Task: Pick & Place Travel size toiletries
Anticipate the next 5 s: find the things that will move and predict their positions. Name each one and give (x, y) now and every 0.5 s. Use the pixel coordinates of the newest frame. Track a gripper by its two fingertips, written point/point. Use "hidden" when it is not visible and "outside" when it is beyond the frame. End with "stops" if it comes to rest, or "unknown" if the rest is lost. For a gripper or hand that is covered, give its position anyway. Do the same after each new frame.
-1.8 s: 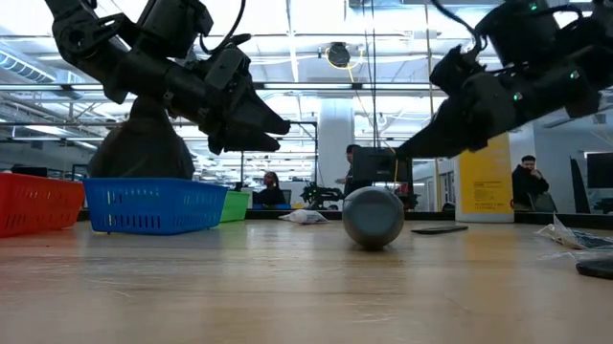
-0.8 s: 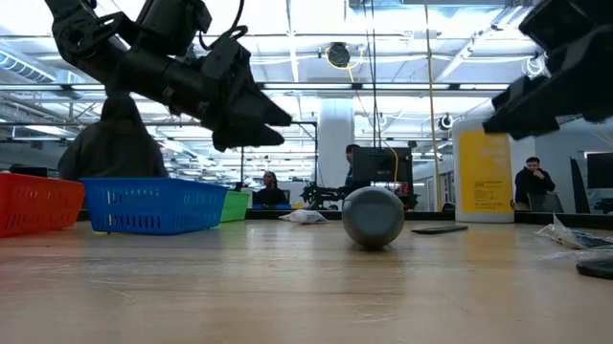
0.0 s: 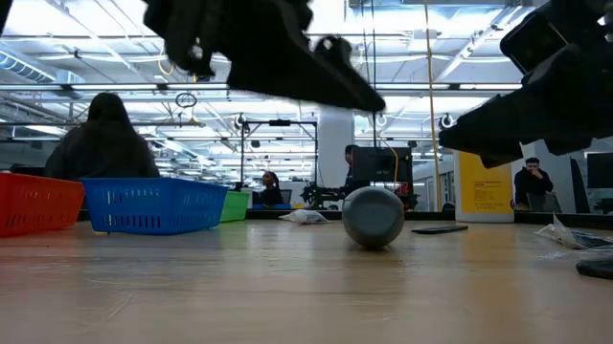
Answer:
gray rounded bottle: (373, 217) (319, 216) (311, 216) (298, 214) (244, 199) (167, 175) (148, 178) hidden hidden hidden hidden
black comb: (440, 229) (440, 229) (440, 229) (440, 229) (440, 229) (440, 229) (440, 229) (440, 229) (440, 229) (435, 230) (422, 230)
robot's left gripper: (386, 114)/(360, 111) (393, 222)/(352, 249) (351, 174)/(355, 182) (308, 218)/(330, 231) (243, 174)/(253, 182) (164, 161)/(180, 170) (157, 177)/(179, 190) (166, 131)/(186, 132) (238, 138)/(247, 128) (258, 114)/(262, 103) (290, 107)/(292, 102)
robot's right gripper: (457, 128)/(440, 140) (459, 131)/(442, 143) (460, 133)/(442, 145) (461, 133)/(443, 145) (460, 133)/(443, 144) (460, 131)/(443, 143) (461, 132)/(443, 144) (461, 133)/(444, 145) (468, 142)/(456, 149) (477, 167)/(480, 169) (426, 226)/(428, 225)

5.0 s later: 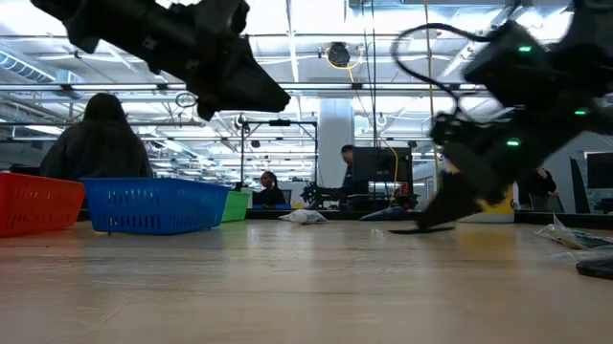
black comb: (422, 230) (344, 237) (344, 238) (350, 238) (354, 238) (357, 239) (358, 236) (358, 228) (387, 240) (406, 240) (425, 241)
robot's left gripper: (290, 107)/(292, 102) (291, 130)/(292, 129) (336, 230)/(336, 230) (345, 252)/(345, 252) (338, 270)/(338, 270) (340, 269)/(341, 269) (340, 280)/(340, 280) (344, 279)/(345, 280) (347, 278)/(347, 278) (363, 215)/(362, 215) (345, 252)/(345, 252)
robot's right gripper: (426, 226)/(428, 225) (358, 175)/(359, 175) (388, 222)/(374, 205) (384, 233)/(366, 207) (381, 216)/(365, 193) (398, 236)/(377, 215) (383, 231)/(366, 210) (374, 206)/(362, 190) (395, 224)/(376, 211) (416, 218)/(400, 216) (439, 221)/(423, 229)

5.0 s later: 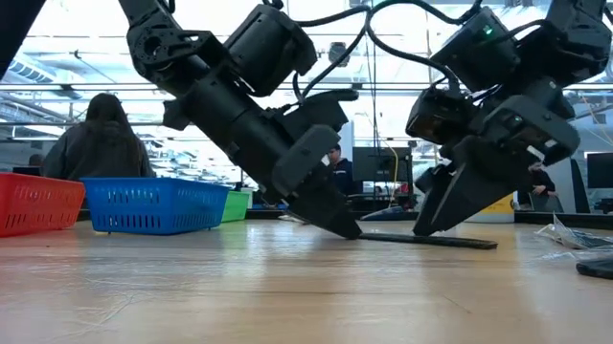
black comb: (426, 241) (426, 242) (425, 243) (427, 241) (428, 233) (438, 232) (423, 222) (390, 190) (373, 180) (347, 163) (222, 116)
robot's left gripper: (344, 250)/(344, 250) (383, 211)/(383, 211) (410, 286)/(410, 286) (403, 293)/(404, 293) (403, 295)/(404, 295) (403, 294)/(404, 294) (391, 263)/(391, 263) (348, 136)/(350, 136) (340, 185)/(345, 194) (321, 173)/(321, 173) (185, 107)/(185, 108)
robot's right gripper: (439, 221)/(424, 229) (429, 217)/(428, 233) (422, 224)/(422, 247) (425, 205)/(423, 230) (417, 179)/(415, 209) (437, 191)/(432, 218) (436, 224)/(435, 225) (375, 184)/(375, 184) (368, 173)/(368, 173) (366, 170)/(365, 171) (350, 136)/(350, 148)

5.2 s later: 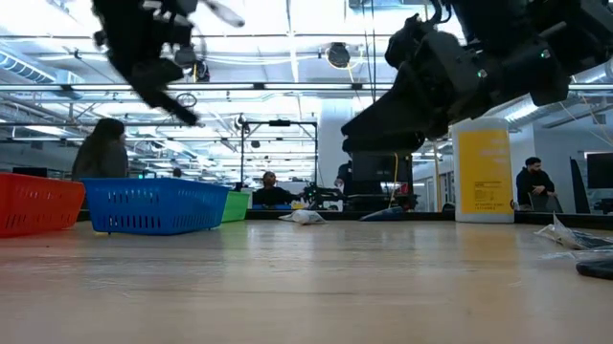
black comb: (169, 104) (146, 172) hidden hidden hidden hidden hidden hidden hidden hidden hidden
robot's left gripper: (147, 108)/(147, 108) (133, 169)/(133, 169) (134, 188)/(134, 189) (138, 177)/(152, 182) (165, 120)/(180, 115) (168, 111)/(181, 105) (167, 110)/(180, 105) (166, 111)/(179, 106) (166, 111)/(179, 106) (210, 110)/(216, 99) (239, 101)/(238, 87)
robot's right gripper: (348, 131)/(348, 144) (349, 128)/(348, 141) (349, 128)/(348, 141) (349, 127)/(348, 140) (349, 127)/(348, 140) (349, 127)/(348, 140) (349, 127)/(348, 140) (349, 127)/(348, 140) (349, 127)/(348, 140) (342, 109)/(341, 125) (374, 32)/(353, 69)

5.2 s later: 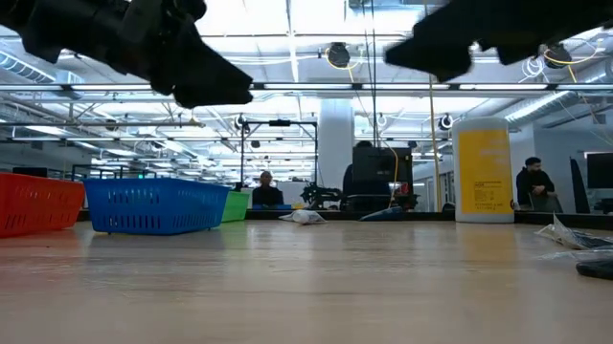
small white tube: (309, 217) (309, 217) (312, 217) (318, 217) (320, 216) (320, 217) (312, 216) (298, 212) hidden hidden hidden
robot's left gripper: (257, 97)/(255, 83) (302, 158)/(318, 157) (299, 207)/(318, 210) (303, 218)/(314, 221) (327, 190)/(337, 194) (322, 206)/(331, 209) (319, 216)/(322, 218) (320, 224)/(322, 227) (249, 147)/(249, 148) (216, 188)/(216, 189) (229, 171)/(239, 170)
robot's right gripper: (412, 42)/(389, 64) (441, 117)/(442, 131) (409, 154)/(414, 167) (408, 153)/(412, 166) (408, 152)/(412, 166) (408, 152)/(412, 166) (407, 151)/(412, 165) (407, 151)/(412, 165) (409, 151)/(412, 166) (407, 143)/(410, 161) (393, 148)/(397, 165)

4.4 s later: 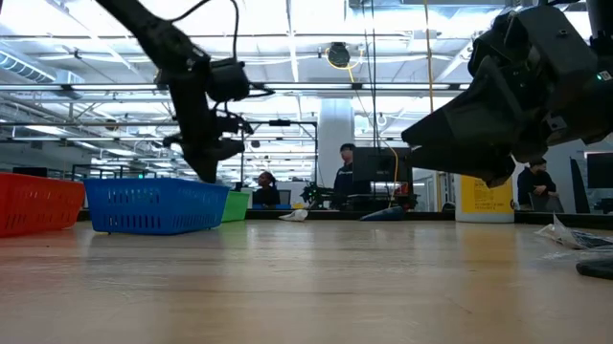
dark blue tube: (384, 214) (384, 214) (384, 214) (384, 214) (395, 215) (388, 222) (388, 229) (385, 230) (373, 211) (366, 164) (359, 126)
robot's left gripper: (213, 185)/(214, 185) (222, 183)/(232, 183) (257, 135)/(261, 128) (264, 109)/(267, 103) (259, 120)/(262, 115) (256, 122)/(260, 117) (258, 115)/(261, 109) (260, 111)/(263, 105) (261, 135)/(265, 131) (278, 31)/(264, 27) (351, 81)/(339, 117)
robot's right gripper: (407, 142)/(409, 160) (406, 153)/(409, 169) (376, 167)/(387, 168) (387, 186)/(388, 186) (397, 205)/(397, 205) (397, 215)/(397, 215) (343, 162)/(342, 166) (413, 216)/(372, 211) (399, 235)/(385, 232) (352, 143)/(346, 153) (362, 128)/(351, 142)

